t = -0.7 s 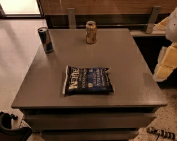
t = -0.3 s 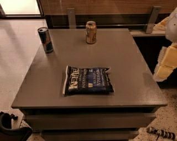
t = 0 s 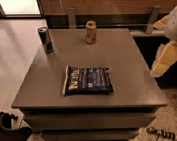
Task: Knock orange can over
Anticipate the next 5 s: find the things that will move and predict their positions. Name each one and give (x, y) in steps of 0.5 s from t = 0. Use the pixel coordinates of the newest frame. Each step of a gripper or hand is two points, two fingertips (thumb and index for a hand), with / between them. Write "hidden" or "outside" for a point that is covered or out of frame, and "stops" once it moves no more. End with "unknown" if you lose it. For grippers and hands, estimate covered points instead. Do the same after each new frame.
robot gripper: (153, 75)/(154, 26) (141, 58)/(155, 19) (131, 49)/(150, 17) (122, 43)/(141, 16) (112, 38)/(133, 16) (104, 39)/(124, 19) (98, 38)/(116, 21) (92, 38)/(109, 22) (87, 38)/(104, 24) (85, 37)/(97, 27) (85, 35)/(94, 28)
human hand: outside outside outside outside outside (6, 8)/(9, 8) (1, 13)/(4, 12) outside outside outside outside

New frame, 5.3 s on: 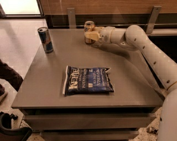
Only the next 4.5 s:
orange can: (90, 33) (90, 31) (90, 28) (93, 25) (94, 27) (94, 30) (95, 34) (93, 37) (92, 38) (92, 38)
robot gripper: (85, 35)/(93, 28) (85, 33)/(93, 26) (85, 31)/(93, 23) (88, 29)/(93, 21) (89, 31)/(94, 24) (90, 36)/(94, 28) (91, 40)/(95, 33) (89, 43)/(93, 35) (88, 44)/(92, 36) (89, 44)/(92, 36)
human hand: outside outside outside outside outside outside outside (0, 50)/(1, 52) (1, 50)/(1, 53) (13, 41)/(15, 46)

